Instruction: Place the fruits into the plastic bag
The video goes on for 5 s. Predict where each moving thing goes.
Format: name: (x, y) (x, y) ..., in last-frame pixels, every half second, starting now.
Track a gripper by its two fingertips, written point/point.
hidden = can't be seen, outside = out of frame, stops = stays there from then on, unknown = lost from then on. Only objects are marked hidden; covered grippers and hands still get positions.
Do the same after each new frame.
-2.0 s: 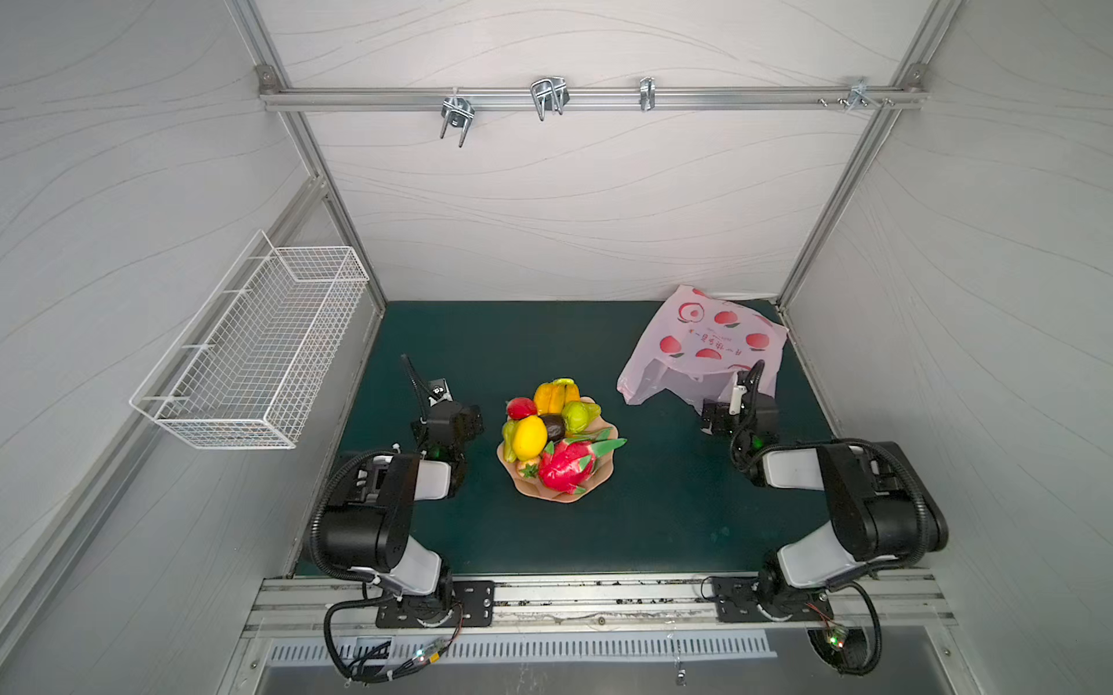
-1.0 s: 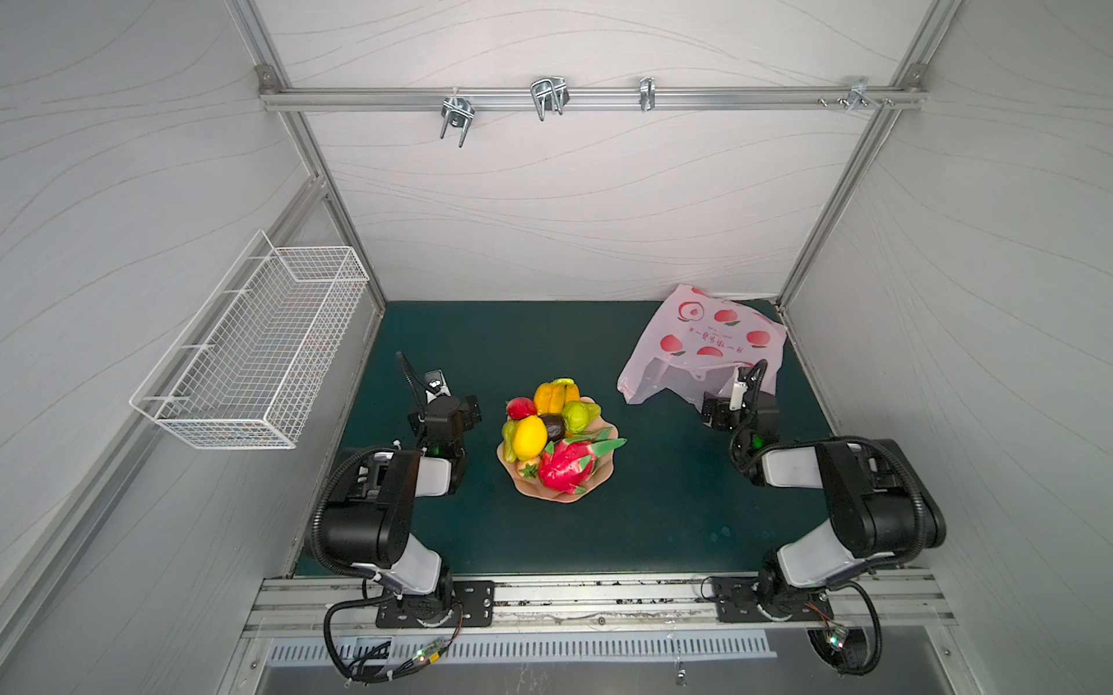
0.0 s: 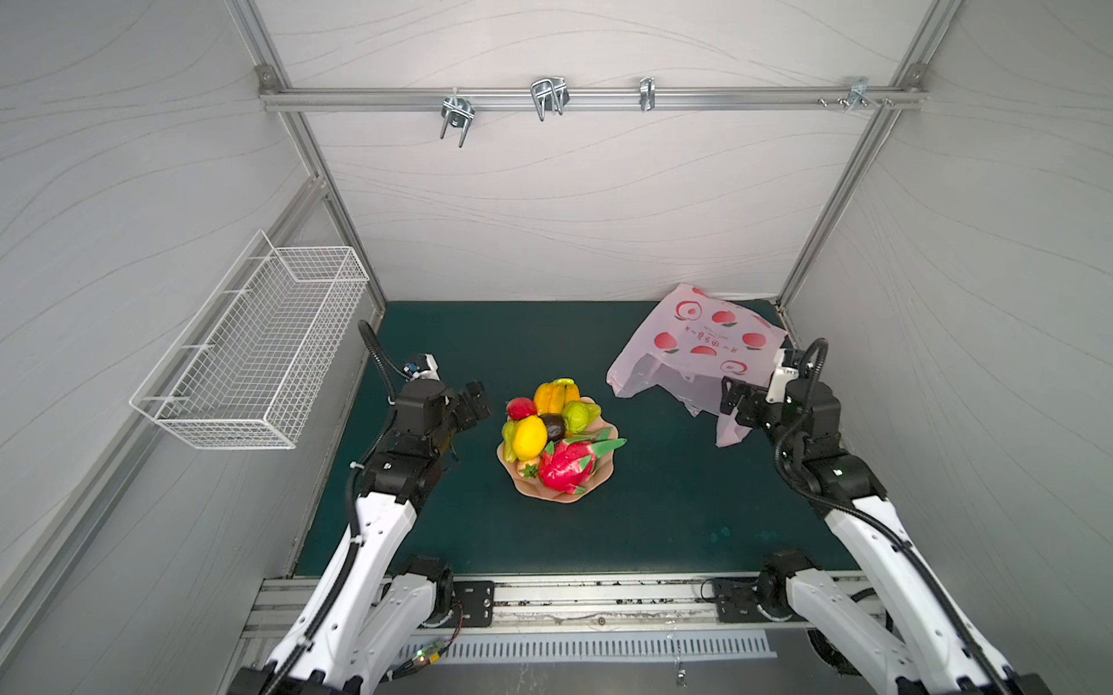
pink plastic bag: (701, 356) (701, 356) (701, 356) (702, 356) (704, 356) (700, 357) (689, 373) (693, 395) (700, 410) stops
left gripper: (482, 389)/(487, 412) (490, 412)/(497, 432) (497, 435)/(507, 453) (500, 436)/(510, 454) (502, 432)/(511, 450) (505, 419)/(514, 439) (509, 408)/(518, 429) (523, 404)/(528, 425) (540, 392)/(540, 416) (544, 399)/(540, 425) (543, 412)/(533, 437)
right gripper: (723, 384)/(722, 408) (701, 384)/(706, 406) (678, 384)/(690, 404) (679, 381)/(693, 396) (686, 377)/(700, 387) (689, 371)/(698, 378) (694, 351)/(701, 355) (690, 362)/(695, 367) (699, 371)/(703, 378) stops

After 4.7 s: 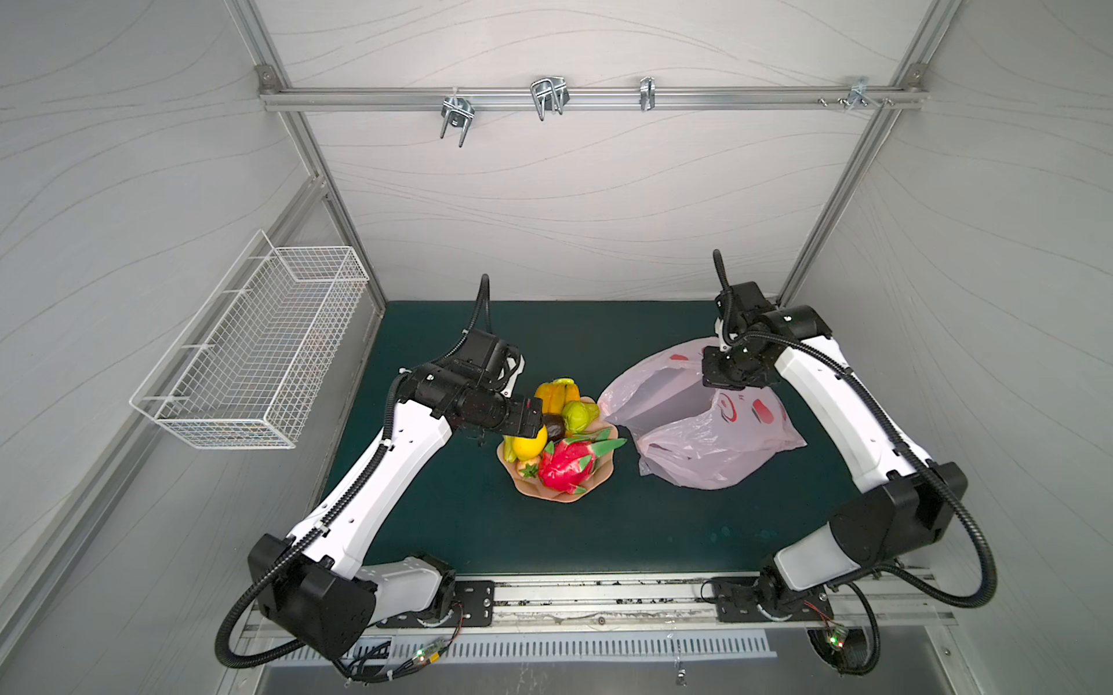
yellow lemon: (529, 436) (529, 437) (529, 439) (529, 440) (529, 435) (547, 422) (595, 409) (637, 417) (659, 430) hidden hidden
left gripper: (543, 407)/(537, 434) (543, 415)/(529, 439) (544, 424)/(521, 444) (544, 429)/(516, 446) (546, 426)/(516, 441) (560, 411)/(539, 431) (602, 395)/(594, 420) (645, 404)/(636, 426) (666, 418)/(656, 440) (677, 425)/(665, 447) (686, 427)/(671, 449)
right gripper: (704, 377)/(708, 384) (704, 377)/(707, 384) (703, 377)/(706, 384) (703, 377)/(706, 384) (703, 377)/(706, 384) (703, 377)/(706, 384) (703, 377)/(706, 384) (700, 380)/(704, 387) (696, 384)/(699, 391) (689, 391)/(693, 397) (683, 399)/(687, 404)

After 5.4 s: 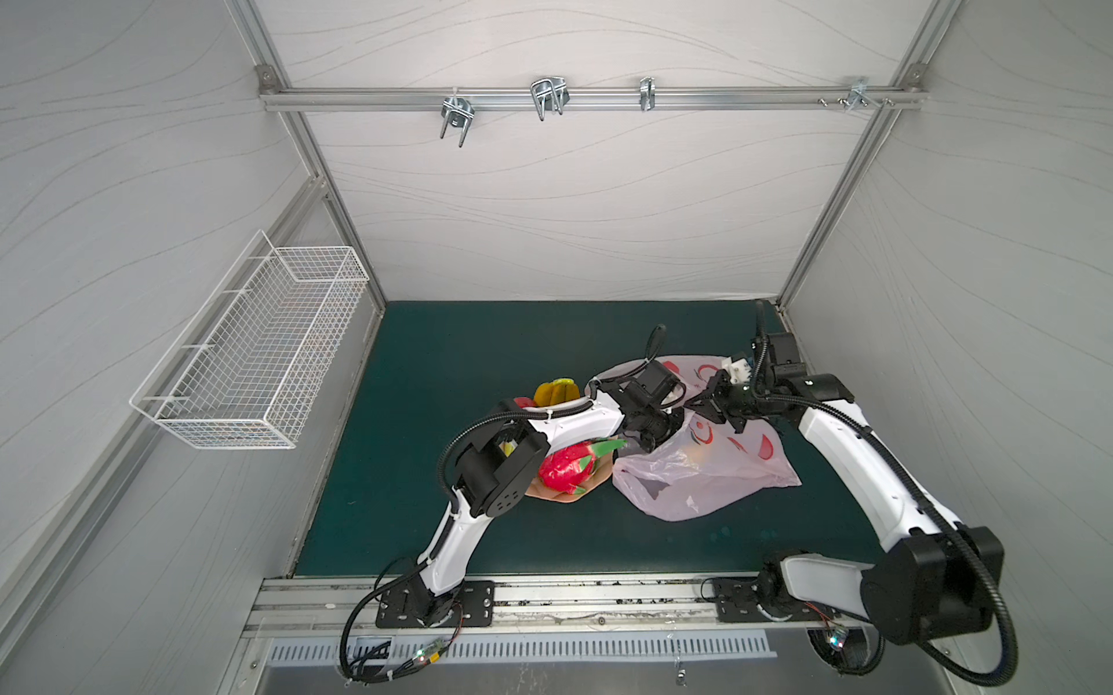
left gripper: (687, 433)/(670, 453) (690, 440)/(666, 464) (689, 434)/(663, 460) (683, 416)/(667, 439) (664, 415)/(658, 443) (619, 412)/(614, 443) (559, 403)/(554, 433) (533, 385)/(517, 416) (533, 387)/(507, 414) (534, 393)/(506, 417) (534, 400)/(511, 417)

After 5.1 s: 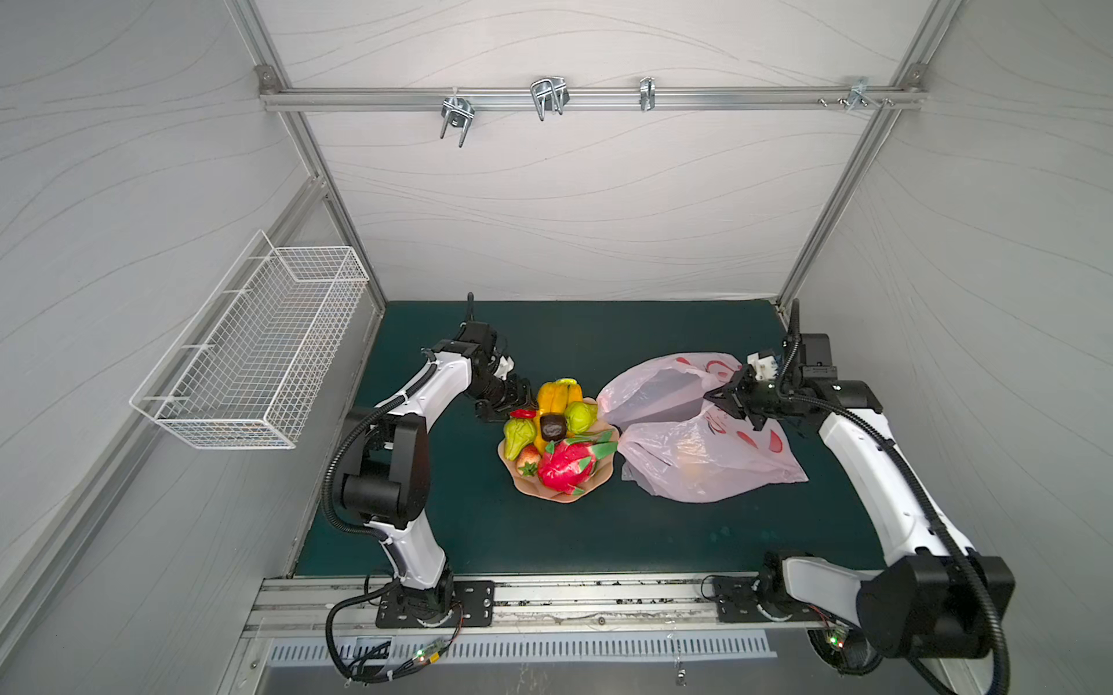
small red apple: (522, 412) (535, 411) (553, 410) (584, 416) (625, 428) (641, 438) (638, 441) (628, 407) hidden hidden hidden
left gripper: (534, 401)/(511, 417) (546, 401)/(526, 418) (563, 400)/(547, 418) (592, 405)/(579, 425) (634, 416)/(621, 437) (650, 426)/(637, 446) (649, 429)/(634, 448) (640, 401)/(629, 420) (663, 442)/(651, 461) (682, 436)/(668, 456) (694, 427)/(679, 447)

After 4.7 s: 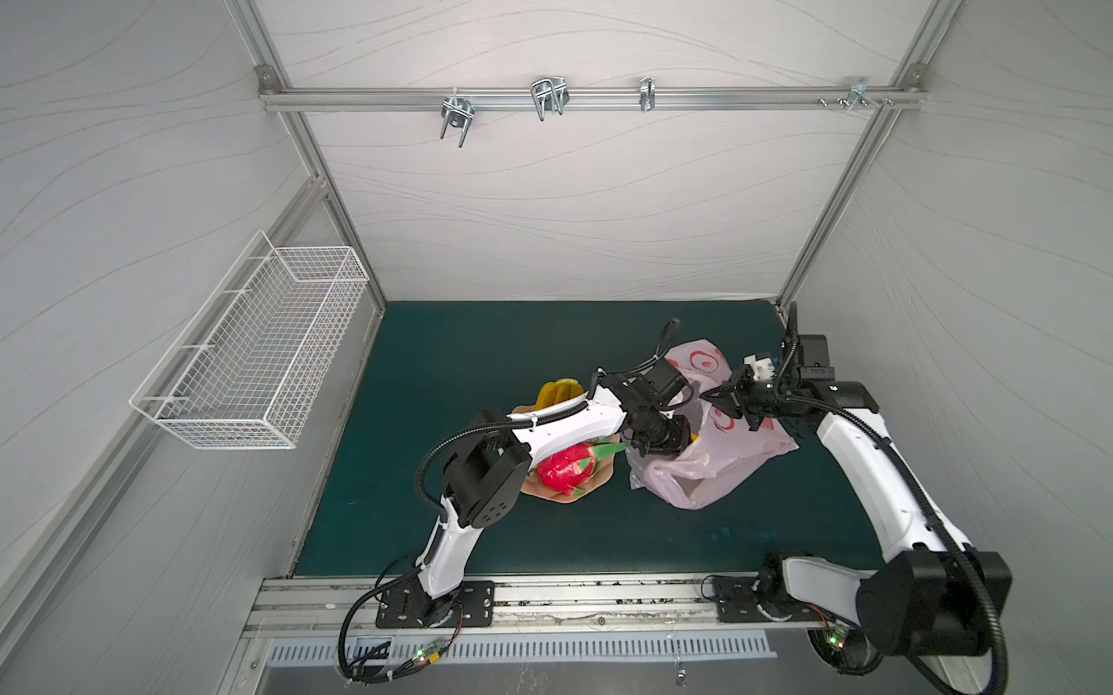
small red apple: hidden hidden hidden hidden hidden (664, 469) (661, 478) (662, 481) (665, 482) (667, 484) (675, 492)
left gripper: (690, 433)/(676, 453) (697, 422)/(682, 441) (695, 422)/(676, 441) (694, 421)/(671, 441) (696, 415)/(667, 438) (697, 405)/(668, 429) (692, 404)/(665, 430) (689, 407)/(663, 435) (678, 404)/(656, 434) (660, 412)/(631, 444) (649, 436)/(607, 467)

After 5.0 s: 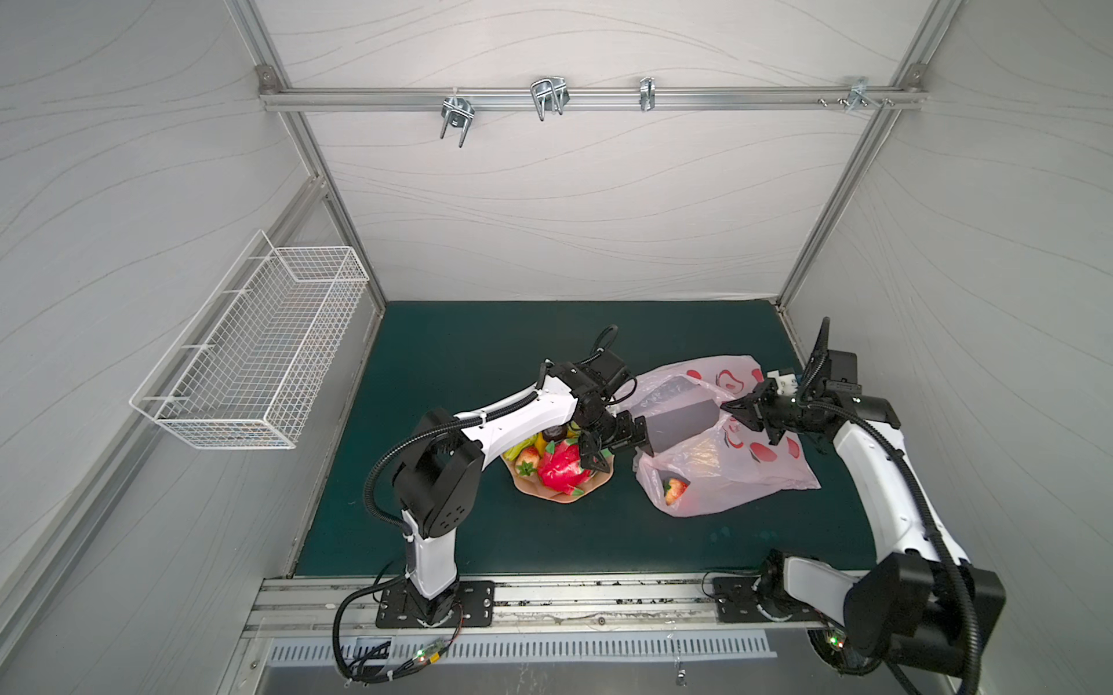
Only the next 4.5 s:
small red apple: (675, 492) (685, 497) (687, 497) (687, 495) (685, 493) (684, 492) (683, 491) (685, 483) hidden (678, 414)
left gripper: (649, 436)/(607, 467) (664, 457)/(626, 483) (664, 460)/(624, 485) (662, 453)/(641, 475) (673, 466)/(657, 488) (673, 468)/(661, 483) (669, 469)/(662, 478) (668, 455)/(663, 462) (672, 420)/(667, 431) (660, 438)/(655, 448)

